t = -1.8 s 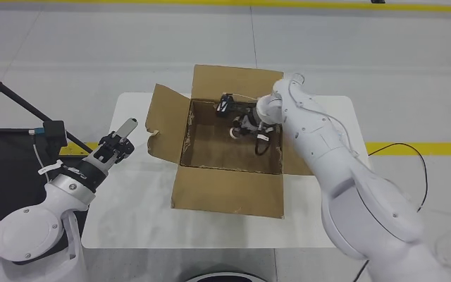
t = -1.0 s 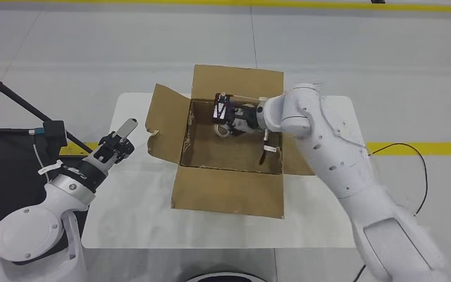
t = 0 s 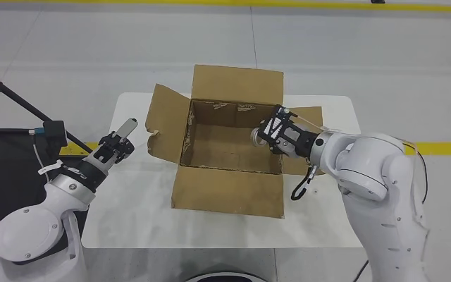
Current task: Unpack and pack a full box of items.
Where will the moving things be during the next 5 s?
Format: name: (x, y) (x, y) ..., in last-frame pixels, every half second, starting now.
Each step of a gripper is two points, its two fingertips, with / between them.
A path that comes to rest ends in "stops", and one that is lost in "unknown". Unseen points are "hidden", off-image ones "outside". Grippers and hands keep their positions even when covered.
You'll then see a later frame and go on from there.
open cardboard box: (232, 140) (232, 140) (232, 140) (232, 140) (232, 140) (232, 140) (232, 140) (230, 140) (226, 140) stops
white tape roll: (259, 137) (325, 131) (337, 141) (349, 151) (355, 159) (356, 159) (356, 161) stops
robot's right gripper: (258, 130)/(259, 129) (325, 124)/(326, 124) (365, 145)/(366, 145) (365, 150)/(366, 150) (358, 158)/(360, 158) (354, 156)/(367, 155) (341, 139)/(377, 133) (307, 147)/(330, 132) (292, 146)/(315, 131) (288, 142)/(311, 127) (297, 143)/(321, 123)

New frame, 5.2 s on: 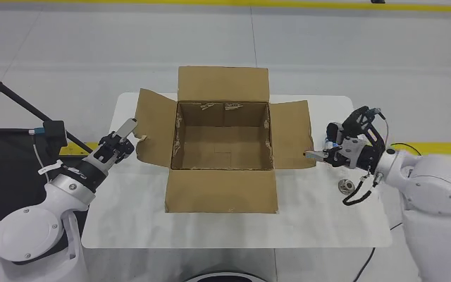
robot's left gripper: (124, 142)/(133, 119) (124, 142)/(133, 119) (126, 141)/(134, 120) (127, 136)/(132, 116) (127, 136)/(132, 115) (124, 135)/(129, 115) (108, 132)/(102, 107) stops
robot's right gripper: (303, 155)/(329, 127) (306, 165)/(334, 133) (304, 166)/(330, 131) (320, 163)/(346, 122) (341, 173)/(358, 125) (342, 167)/(364, 122) (363, 145)/(400, 123) (361, 152)/(384, 141) (355, 157)/(369, 150) (352, 159)/(365, 153) (354, 160)/(362, 156)

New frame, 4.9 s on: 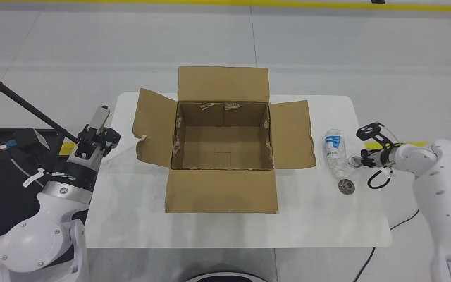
white tape roll: (354, 162) (354, 162) (357, 150) (335, 126) (316, 109) (300, 113) (248, 118) (234, 128) (231, 138) (228, 147) (228, 147)
robot's left gripper: (108, 132)/(102, 107) (108, 132)/(102, 107) (108, 132)/(102, 107) (108, 132)/(102, 107) (108, 132)/(102, 107) (109, 132)/(104, 108) (113, 136)/(110, 112) (106, 137)/(100, 113) stops
robot's right gripper: (353, 160)/(363, 155) (353, 162)/(361, 158) (359, 150)/(360, 150) (348, 113)/(349, 113) (317, 102)/(318, 101) (309, 104)/(309, 104) (243, 109)/(244, 108) (220, 130)/(220, 129) (225, 139)/(226, 138) (226, 149)/(229, 137) (217, 142)/(219, 131)

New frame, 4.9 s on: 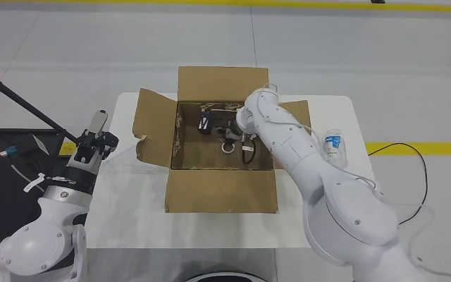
robot's right gripper: (219, 143)/(222, 132) (203, 142)/(204, 126) (194, 142)/(193, 121) (205, 145)/(203, 105) (244, 142)/(268, 93) (311, 151)/(357, 122) (314, 155)/(360, 126) (337, 173)/(379, 158) (338, 183)/(371, 175) (341, 181)/(356, 178) (340, 185)/(354, 181)

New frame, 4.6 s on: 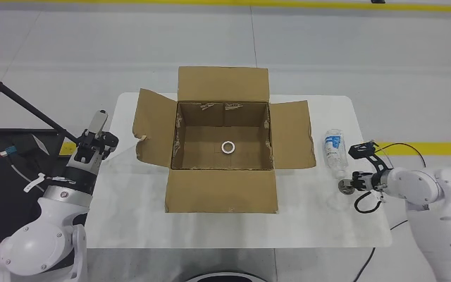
round metal flange: (346, 187) (349, 183) (352, 179) (355, 175) (312, 158) (269, 141) (248, 140) (245, 148) (245, 150) stops
robot's right gripper: (341, 182)/(355, 178) (339, 186)/(353, 182) (342, 185)/(349, 183) (352, 173)/(359, 171) (336, 138)/(344, 133) (266, 128)/(273, 120) (238, 137)/(242, 130) (237, 150)/(240, 142) (239, 155)/(244, 144) (238, 153)/(245, 134) (245, 152)/(263, 115)

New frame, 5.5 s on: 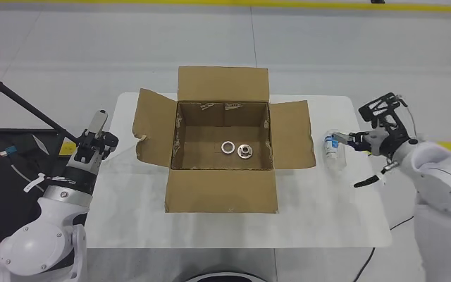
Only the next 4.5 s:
clear plastic water bottle: (335, 153) (335, 153) (335, 153) (335, 153) (336, 147) (333, 122) (290, 112) (226, 123) (214, 140) (216, 147)
robot's left gripper: (106, 136)/(100, 112) (106, 136)/(100, 112) (106, 136)/(100, 112) (106, 136)/(100, 112) (106, 136)/(100, 112) (106, 136)/(100, 112) (95, 138)/(84, 113) (84, 145)/(66, 121) (78, 147)/(56, 122) (78, 146)/(58, 121)
robot's right gripper: (330, 136)/(375, 114) (327, 146)/(364, 136) (321, 153)/(356, 146) (319, 156)/(349, 150) (322, 154)/(343, 149) (327, 124)/(351, 115) (276, 120)/(301, 95) (213, 138)/(226, 111) (209, 153)/(219, 130) (213, 159)/(223, 138)

